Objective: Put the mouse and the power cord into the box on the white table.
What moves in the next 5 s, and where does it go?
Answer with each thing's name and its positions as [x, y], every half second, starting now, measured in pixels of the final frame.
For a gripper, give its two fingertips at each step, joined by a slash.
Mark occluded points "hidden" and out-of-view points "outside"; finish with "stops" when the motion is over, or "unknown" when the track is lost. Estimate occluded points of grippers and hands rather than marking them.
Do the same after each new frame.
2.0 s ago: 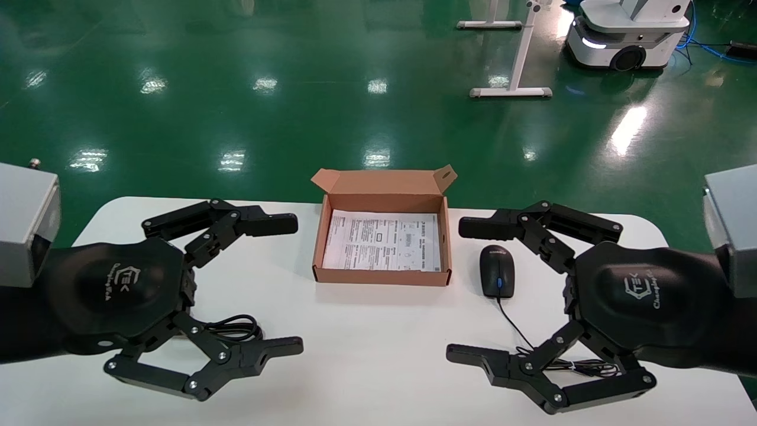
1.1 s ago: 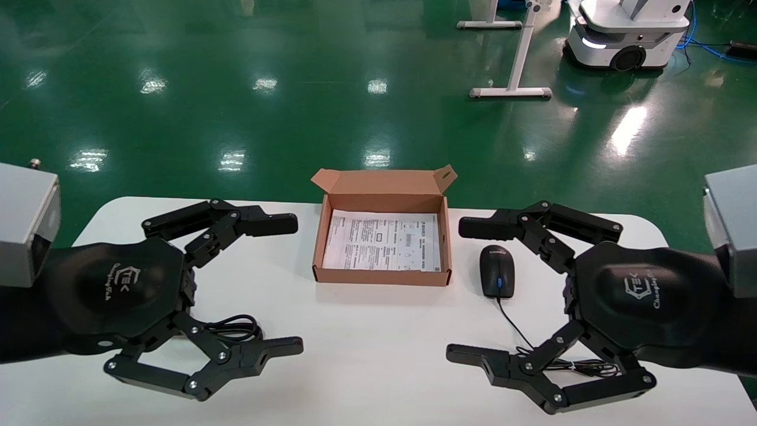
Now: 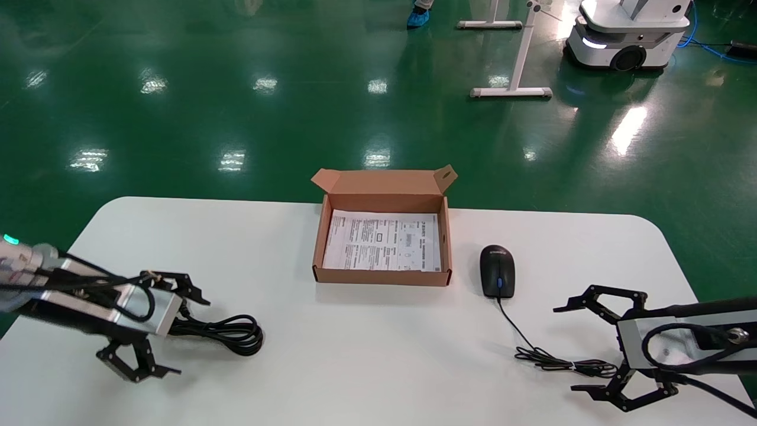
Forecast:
black wired mouse: [497, 271] [497, 271] [497, 271] [497, 271] [497, 271] [497, 271] [455, 242] [403, 206] [368, 200] [366, 231] [368, 251]
black coiled power cord: [208, 331] [208, 331] [208, 331] [208, 332] [206, 337] [207, 341] hidden hidden [249, 12] [245, 42] [259, 86]
robot's left gripper: [202, 347]/[223, 294] [183, 348]/[209, 299] [184, 352]/[208, 304] [188, 348]/[209, 307] [198, 339]/[208, 317] [206, 323]/[209, 315] [204, 197]/[204, 192] outside [240, 3]/outside [238, 35]/[236, 28] [250, 78]/[249, 73]
robot's right gripper: [567, 371]/[557, 311] [580, 383]/[564, 326] [574, 387]/[558, 331] [570, 383]/[556, 335] [562, 371]/[555, 345] [556, 351]/[554, 344] [535, 214]/[535, 211] [454, 117]/[454, 114] [390, 164]/[390, 161] [384, 195]/[384, 192] [378, 216]/[378, 213]

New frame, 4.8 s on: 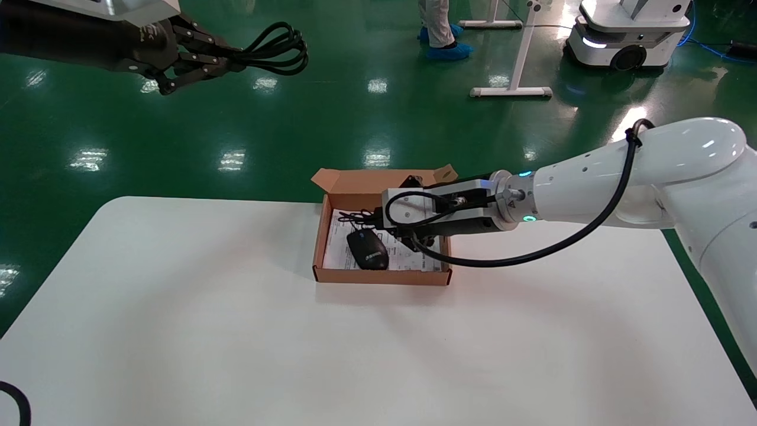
black coiled power cord: [248, 56] [274, 131] [340, 166] [393, 202] [393, 227] [393, 235] stops
robot's left gripper: [241, 53]/[239, 47] [274, 127]/[273, 122] [346, 173]/[346, 168] [382, 193]/[382, 189] [385, 205]/[385, 199] [393, 213]/[389, 195] [384, 219]/[370, 180] [351, 230]/[332, 173] [303, 279]/[291, 198] [282, 315]/[277, 218] [286, 306]/[279, 213]
robot's right gripper: [379, 211]/[379, 209] [385, 212]/[385, 205] [468, 179]/[472, 154] [538, 205]/[548, 162] [547, 217]/[558, 167] [517, 215]/[532, 165] [492, 217]/[512, 163] [481, 235]/[501, 173] [478, 294]/[490, 211] [478, 334]/[486, 236] [478, 324]/[487, 230]

